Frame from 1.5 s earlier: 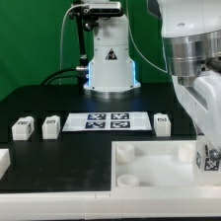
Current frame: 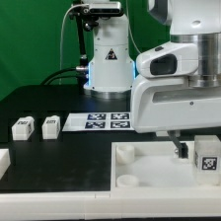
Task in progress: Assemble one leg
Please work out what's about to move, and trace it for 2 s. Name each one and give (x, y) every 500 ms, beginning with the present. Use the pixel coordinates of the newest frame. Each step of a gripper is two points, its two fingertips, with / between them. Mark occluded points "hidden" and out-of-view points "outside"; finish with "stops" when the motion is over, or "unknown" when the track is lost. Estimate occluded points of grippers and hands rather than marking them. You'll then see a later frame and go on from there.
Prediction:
robot gripper: (186, 157)/(219, 160) (193, 154)/(217, 158) (196, 152)/(210, 161) (203, 151)/(204, 165) (200, 152)/(201, 167)

